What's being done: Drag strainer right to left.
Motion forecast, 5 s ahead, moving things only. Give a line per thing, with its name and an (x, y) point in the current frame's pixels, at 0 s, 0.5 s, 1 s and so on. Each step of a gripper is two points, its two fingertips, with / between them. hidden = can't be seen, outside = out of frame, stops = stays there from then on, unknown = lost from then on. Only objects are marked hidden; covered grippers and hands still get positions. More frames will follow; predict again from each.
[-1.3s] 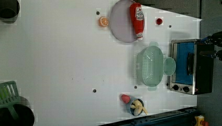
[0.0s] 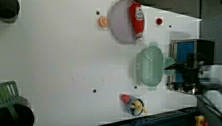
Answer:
green oval strainer: (150, 66) (150, 66) (150, 66) (147, 66) (141, 66) (132, 67) (123, 68) (119, 67) (110, 68) (101, 68) (93, 70)
black robot gripper: (164, 69)/(170, 86) (148, 65)/(152, 79) (143, 61)/(145, 75) (140, 62)/(140, 76) (133, 60)/(134, 76) (123, 61)/(124, 77) (110, 62)/(112, 77) (106, 61)/(108, 78) (98, 61)/(100, 78) (88, 61)/(90, 79) (78, 62)/(81, 80)

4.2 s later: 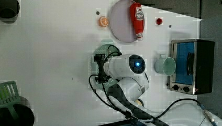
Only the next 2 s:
green oval strainer: (107, 68) (99, 69) (90, 70) (88, 71) (88, 71)
black robot gripper: (94, 60)/(96, 78) (85, 61)/(87, 79) (75, 62)/(78, 81) (81, 68)/(86, 87) (113, 58)/(120, 77)

